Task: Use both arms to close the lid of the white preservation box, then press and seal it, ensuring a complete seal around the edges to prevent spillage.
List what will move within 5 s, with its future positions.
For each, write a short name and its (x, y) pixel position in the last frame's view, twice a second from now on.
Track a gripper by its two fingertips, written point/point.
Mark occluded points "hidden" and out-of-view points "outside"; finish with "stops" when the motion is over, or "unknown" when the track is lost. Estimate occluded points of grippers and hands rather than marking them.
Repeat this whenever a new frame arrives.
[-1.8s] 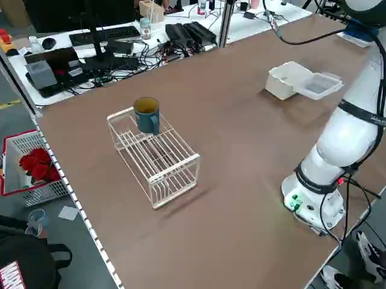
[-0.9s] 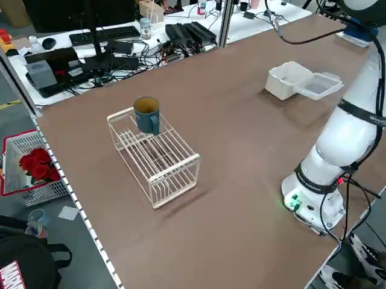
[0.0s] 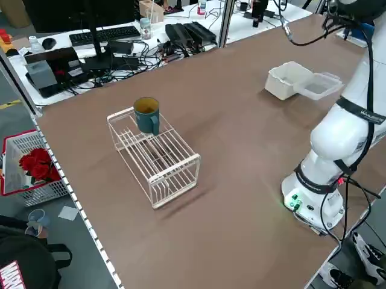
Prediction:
translucent hinged box lid: (318, 85) (318, 85) (318, 85) (317, 87) (317, 87) (317, 86) (317, 86) (317, 82) (313, 76) (308, 70) (303, 64)
left gripper: (255, 27)/(257, 27) (259, 32)/(261, 32) (263, 38)/(265, 38) (261, 38)/(264, 38) (259, 38)/(262, 38) (258, 37)/(261, 37) (257, 36)/(260, 36) (255, 35)/(258, 35) stops
right gripper: (324, 38)/(345, 39) (326, 60)/(347, 63) (328, 82)/(348, 86) (329, 87)/(341, 90) (329, 88)/(337, 91) (330, 87)/(336, 89) (331, 85)/(334, 87) (330, 78)/(333, 78) (322, 68)/(325, 68) (312, 57)/(315, 58) (302, 47)/(305, 48)

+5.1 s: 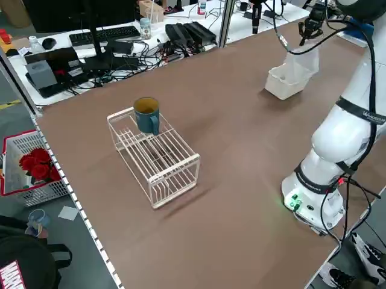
translucent hinged box lid: (302, 63) (297, 65) (293, 67) stops
left gripper: (253, 33)/(256, 33) (250, 36)/(253, 36) (252, 44)/(255, 44) (261, 58)/(263, 58) (266, 71)/(269, 71) (269, 79)/(272, 79) stops
right gripper: (300, 45)/(303, 46) (296, 36)/(299, 37) (292, 38)/(296, 39) (290, 55)/(293, 55) (284, 59)/(287, 60) (281, 62)/(284, 63) stops

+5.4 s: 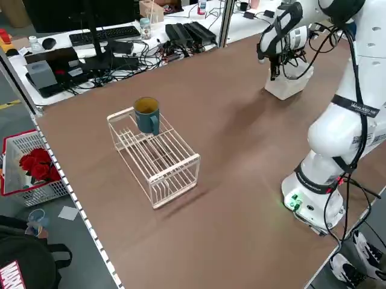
left gripper: (271, 80)/(274, 80) (271, 80)/(273, 80) (271, 80)/(273, 80) (271, 80)/(274, 80) (272, 81)/(274, 81) (272, 80)/(274, 80) (272, 76)/(275, 76) (273, 72)/(275, 72) (275, 68)/(278, 68) (284, 62)/(287, 62) (289, 60)/(292, 60)
right gripper: (282, 63)/(285, 64) (282, 63)/(285, 64) (282, 63)/(285, 64) (282, 63)/(285, 64) (283, 64)/(285, 64) (283, 64)/(285, 64) (283, 62)/(286, 63) (283, 61)/(286, 62) (285, 59)/(287, 60) (290, 56)/(292, 56) (294, 55)/(297, 56)

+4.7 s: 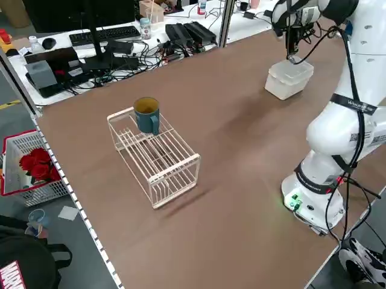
right gripper: (292, 54)/(294, 55) (296, 56)/(298, 57) (299, 58)/(302, 58) (302, 59)/(304, 60) (303, 60)/(306, 61) (304, 61)/(306, 61) (303, 61)/(306, 61) (303, 61)/(305, 62) (303, 61)/(305, 62) (302, 61)/(305, 62) (301, 57)/(303, 57)

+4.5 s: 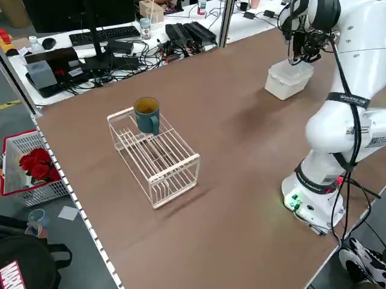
left gripper: (294, 61)/(297, 61) (288, 60)/(292, 60) (283, 58)/(286, 58) (283, 62)/(286, 62) (285, 68)/(288, 68) (285, 70)/(288, 70) stops
right gripper: (302, 61)/(305, 62) (301, 57)/(303, 57) (299, 52)/(302, 53) (290, 50)/(292, 50) (278, 48)/(281, 48) (274, 52)/(276, 53) (273, 61)/(276, 61) stops

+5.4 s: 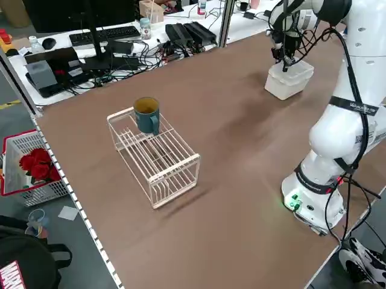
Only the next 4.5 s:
left gripper: (283, 72)/(286, 72) (283, 72)/(286, 72) (283, 72)/(286, 72) (283, 72)/(286, 72) (283, 72)/(286, 72) (282, 71)/(285, 71) (270, 51)/(273, 51) (259, 30)/(262, 30) outside outside

